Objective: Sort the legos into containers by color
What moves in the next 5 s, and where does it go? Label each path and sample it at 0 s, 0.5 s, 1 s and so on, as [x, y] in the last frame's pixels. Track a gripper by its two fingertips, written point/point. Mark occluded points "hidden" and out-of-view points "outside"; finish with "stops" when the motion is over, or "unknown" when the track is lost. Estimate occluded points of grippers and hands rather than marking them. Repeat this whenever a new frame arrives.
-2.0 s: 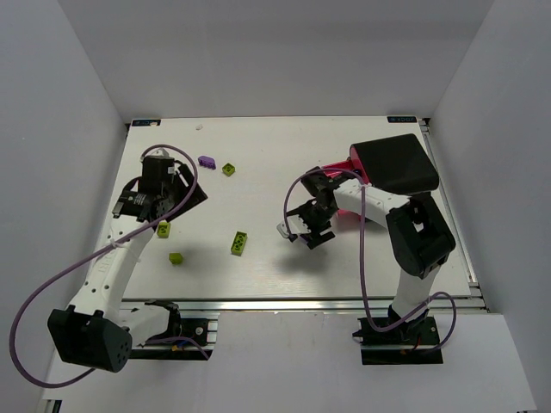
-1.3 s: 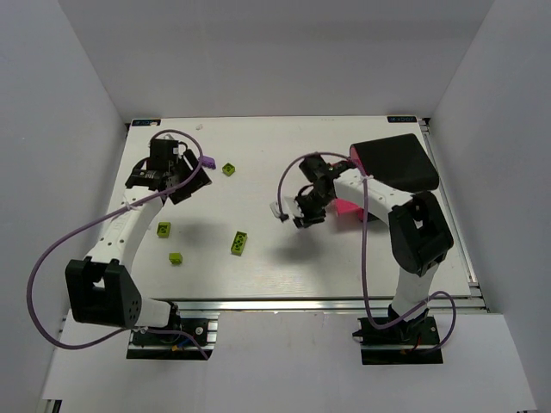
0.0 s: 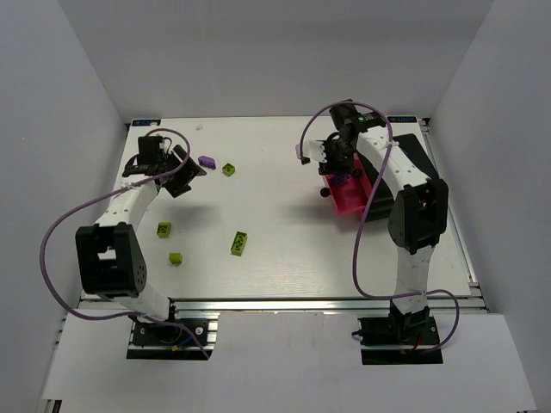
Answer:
purple rounded lego brick: [207, 162] [207, 162] [209, 160] [210, 158] [211, 158] [212, 158] [231, 148] [279, 160] [331, 186] [346, 193] [343, 196]
robot's left gripper: [191, 186]/[205, 173] [193, 161]/[206, 146] [201, 175]/[211, 159] [206, 171]/[214, 154] [208, 163]/[212, 146] [210, 160]/[211, 153] [220, 157]/[223, 151] [289, 154]/[291, 151] [328, 182]/[332, 179] [341, 186]/[349, 180] [327, 171]/[327, 171]
robot's right gripper: [337, 174]/[335, 159] [318, 160]/[325, 137] [314, 174]/[325, 153] [314, 179]/[324, 158] [317, 183]/[327, 162] [319, 179]/[330, 158] [321, 178]/[333, 158] [355, 145]/[355, 145] [382, 132]/[382, 132] [386, 139]/[388, 139] [387, 134]/[416, 130]

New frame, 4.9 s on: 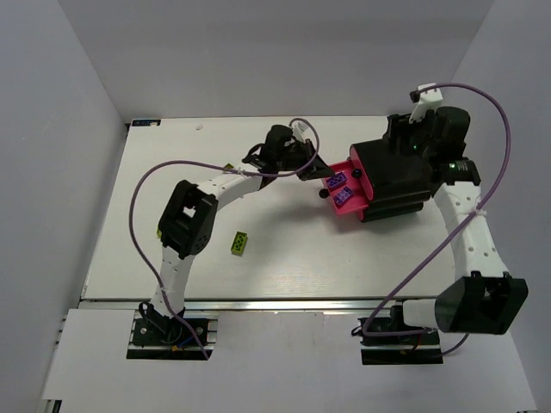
purple rectangular lego brick: [336, 180] [336, 180] [336, 180] [351, 175] hidden hidden hidden hidden hidden hidden hidden
purple rounded lego brick: [343, 196] [343, 196] [343, 196] [357, 192] hidden hidden hidden hidden hidden hidden hidden
pink drawer with black knob: [348, 187] [348, 187] [348, 187] [358, 184] [366, 183] stops
pink drawer with black knob: [365, 196] [365, 196] [365, 196] [365, 196] [365, 196] [365, 196] [365, 196] [359, 197] [346, 200] [341, 201] [341, 201]
robot's left gripper: [333, 173]/[333, 173] [303, 196]/[306, 194] [314, 200]/[319, 196] [336, 194]/[340, 190] [347, 190]/[350, 186] [346, 194]/[351, 189] [343, 201]/[351, 194] [343, 201]/[347, 198] [318, 208]/[323, 205] [301, 198]/[314, 190] [245, 164]/[265, 151]
robot's right gripper: [385, 136]/[411, 131] [408, 128]/[433, 128] [408, 150]/[428, 148] [410, 152]/[420, 150] [410, 152]/[420, 150] [410, 152]/[421, 150] [410, 152]/[421, 150] [410, 153]/[420, 151] [409, 153]/[422, 151] [415, 150]/[437, 145] [419, 124]/[443, 105]

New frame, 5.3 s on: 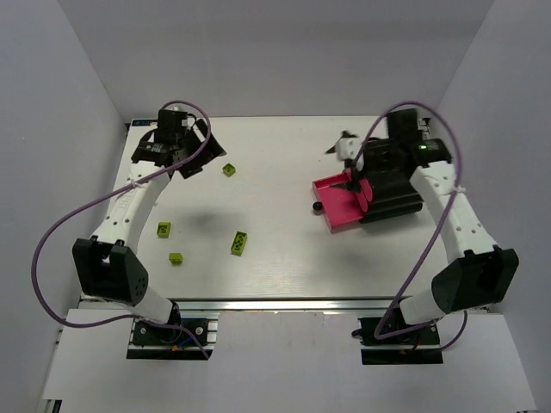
long green lego brick: [239, 244] [239, 244] hidden hidden [263, 196] [301, 187] hidden [329, 194] stops
robot's left gripper: [202, 167]/[223, 152] [151, 200]/[174, 181] [139, 218]/[164, 198] [145, 234]/[170, 214] [164, 254]/[185, 233] [167, 252]/[185, 230] [167, 258]/[185, 236] [168, 259]/[186, 237] [171, 267]/[188, 246] [175, 264]/[182, 256] [218, 213]/[224, 206]
robot's right gripper: [328, 185]/[326, 154] [257, 241]/[239, 226] [248, 250]/[225, 237] [243, 248]/[230, 242] [255, 225]/[249, 217] [309, 192]/[308, 182] [326, 181]/[324, 172] [330, 185]/[325, 171] [317, 165]/[317, 149] [318, 180]/[320, 164] [314, 174]/[325, 150]

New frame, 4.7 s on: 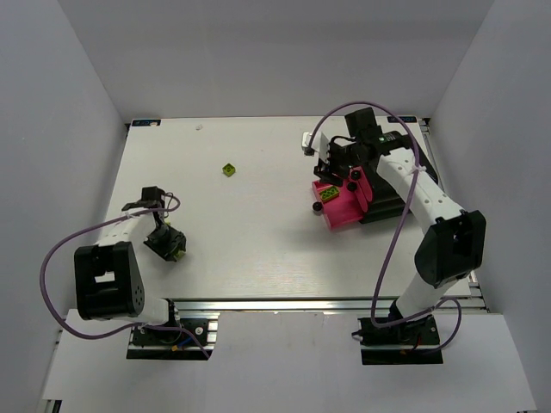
small green lego brick: [178, 254] hidden [332, 189] [348, 195] stops
square green lego brick: [228, 169] hidden [228, 169] [228, 169] hidden [228, 169] [228, 169] [233, 170] [272, 176] [324, 186] [335, 201]
robot's left gripper: [176, 259]/[183, 251] [243, 194]/[250, 189] [318, 188]/[325, 185] [337, 187]/[348, 182] [289, 159]/[289, 159] [228, 168]/[245, 156] [219, 173]/[237, 162] [226, 171]/[233, 166] [280, 168]/[286, 164] [325, 178]/[331, 175] [332, 187]/[343, 182]
robot's right gripper: [319, 181]/[322, 164] [316, 163]/[327, 147] [346, 121]/[346, 121] [353, 126]/[353, 126] [340, 142]/[350, 132] [336, 154]/[346, 144] [339, 153]/[349, 144] [340, 154]/[350, 145] [349, 146]/[349, 145] [351, 145]/[352, 144] [352, 144]/[355, 142]

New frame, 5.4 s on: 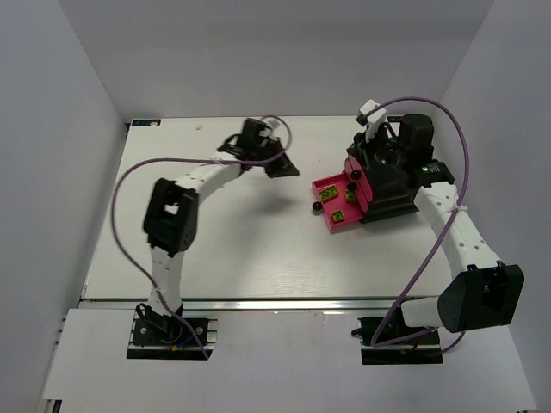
medium green lego brick: hidden [164, 230] [164, 230] [164, 230] [174, 227] [240, 206] [306, 186] [343, 207] [352, 210] stops
robot's left gripper: [297, 173]/[297, 173] [170, 209]/[188, 187] [150, 237]/[169, 218] [151, 238]/[173, 230] [158, 231]/[170, 228] [206, 201]/[214, 198] [308, 184]/[314, 182] [338, 193]/[348, 191] [333, 180]/[333, 180] [290, 199]/[297, 195] [302, 203]/[310, 199]
robot's right gripper: [347, 149]/[352, 145] [317, 187]/[325, 168] [316, 188]/[325, 169] [317, 189]/[326, 169] [317, 188]/[327, 167] [330, 168]/[330, 168] [348, 142]/[348, 142] [362, 136]/[362, 136] [371, 139]/[371, 139] [398, 124]/[425, 122] [408, 143]/[427, 143]

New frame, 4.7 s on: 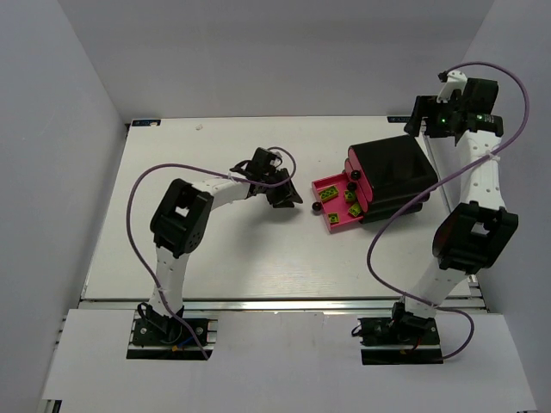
pink drawer with black knob: [341, 201] [344, 201] [351, 199] [360, 198] stops
robot's left gripper: [294, 205]/[302, 201] [308, 202]/[316, 197] [323, 198]/[330, 193] [339, 198]/[346, 192] [326, 199]/[336, 191] [279, 173]/[295, 162] [269, 162]/[275, 161] [321, 197]/[322, 197] [336, 210]/[336, 210] [342, 206]/[343, 206] [312, 214]/[326, 206]
robot's right gripper: [406, 128]/[430, 127] [405, 149]/[421, 149] [414, 148]/[417, 148] [413, 148]/[416, 148] [406, 153]/[426, 151] [414, 136]/[438, 127] [368, 140]/[386, 123] [388, 142]/[408, 132] [412, 130]/[412, 130] [414, 133]/[414, 133] [394, 145]/[413, 133]

